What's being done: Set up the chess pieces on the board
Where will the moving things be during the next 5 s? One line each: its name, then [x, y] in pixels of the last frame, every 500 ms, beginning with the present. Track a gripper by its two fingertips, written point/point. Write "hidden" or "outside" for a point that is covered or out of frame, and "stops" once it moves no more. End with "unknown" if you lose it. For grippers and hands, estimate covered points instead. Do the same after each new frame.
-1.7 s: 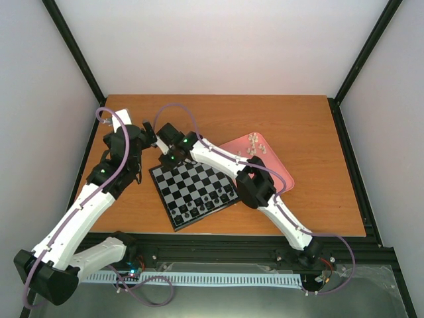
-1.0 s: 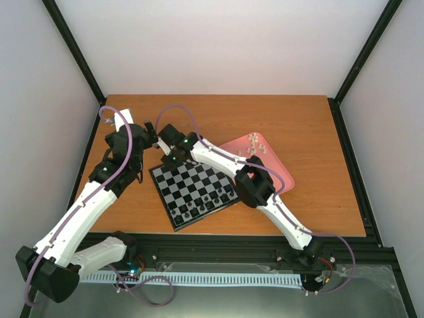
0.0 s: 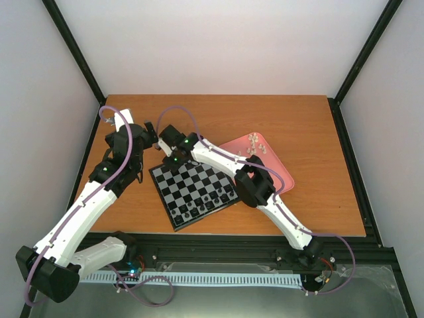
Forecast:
robot's right gripper: [169, 166]/[172, 163] [166, 163]/[171, 158] [167, 150]/[174, 144] [229, 132]/[238, 129] [242, 132]/[251, 130] [245, 135]/[253, 133] [247, 135]/[252, 134] [249, 135]/[250, 135] [245, 132]/[245, 132] [211, 134]/[212, 133] [202, 145]/[202, 145]

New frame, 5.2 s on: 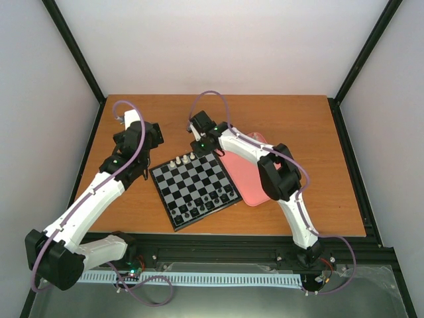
robot's right gripper: [198, 149]/[199, 149] [196, 150]/[197, 150] [196, 152]/[200, 150] [196, 151]/[202, 147] [205, 133]/[213, 130] [246, 127]/[254, 126] [250, 135]/[258, 133] [252, 136]/[259, 135] [253, 134]/[256, 134] [252, 134]/[254, 134] [232, 130]/[233, 129]

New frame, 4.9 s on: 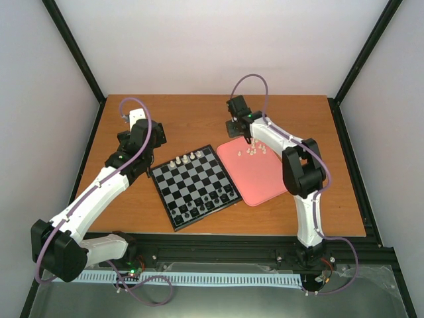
robot's right gripper: [236, 128]/[238, 128] [213, 137]/[215, 137] [203, 145]/[205, 144] [205, 149]/[206, 148] [204, 148]/[206, 147] [202, 150]/[208, 146] [202, 132]/[211, 128] [240, 130]/[250, 128] [247, 137]/[256, 135] [250, 139]/[256, 138] [253, 140]/[254, 139]

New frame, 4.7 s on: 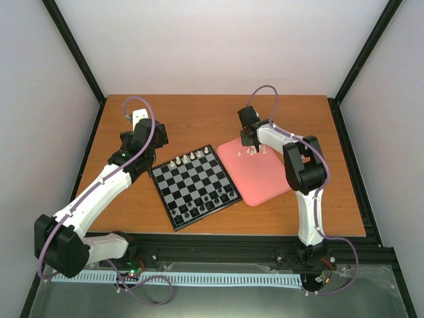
robot's left gripper: [131, 132]/[158, 127] [131, 132]/[158, 126] [129, 131]/[156, 125] [108, 131]/[136, 120] [102, 134]/[130, 121] [102, 134]/[130, 122] [103, 135]/[131, 122] [104, 135]/[132, 123] [105, 135]/[133, 123] [105, 135]/[133, 123] [109, 134]/[137, 123]
robot's right gripper: [252, 139]/[257, 139] [251, 139]/[252, 139] [228, 130]/[229, 129] [182, 142]/[183, 141] [161, 161]/[162, 160] [162, 166]/[163, 166] [162, 166]/[163, 165] [162, 168]/[165, 165] [161, 170]/[165, 166] [161, 158]/[169, 150] [231, 135]/[242, 132]

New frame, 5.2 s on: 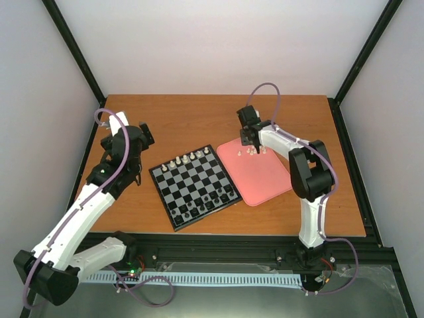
robot's left gripper: [113, 134]/[141, 124] [118, 134]/[145, 125] [118, 133]/[146, 124] [118, 133]/[145, 124] [117, 133]/[145, 124] [109, 133]/[137, 122] [103, 134]/[132, 122] stops
robot's right gripper: [248, 138]/[259, 136] [255, 137]/[264, 136] [255, 135]/[261, 135] [256, 136]/[258, 136] [247, 128]/[249, 128] [181, 140]/[183, 139] [156, 161]/[158, 160] [151, 169]/[152, 168] [154, 171]/[155, 169] [154, 171]/[156, 169] [153, 174]/[157, 169]

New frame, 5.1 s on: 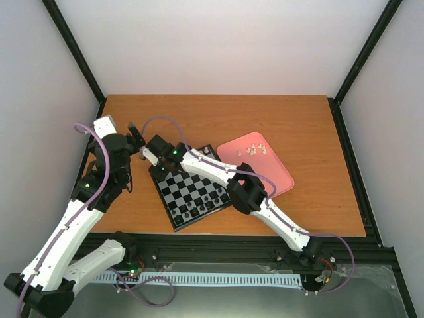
robot's left gripper: [103, 136]/[131, 124] [103, 136]/[131, 124] [104, 136]/[132, 124] [112, 135]/[139, 125] [116, 134]/[143, 125] [116, 134]/[144, 124] [116, 134]/[144, 124] [116, 133]/[143, 124] [116, 133]/[143, 124] [111, 134]/[139, 124] [101, 135]/[129, 123]
robot's right gripper: [153, 174]/[157, 169] [151, 165]/[156, 158] [187, 143]/[201, 132] [229, 132]/[244, 127] [237, 146]/[245, 143] [237, 154]/[243, 152] [238, 154]/[242, 152] [239, 153]/[240, 153] [236, 147]/[237, 147] [189, 151]/[190, 151] [167, 171]/[167, 171]

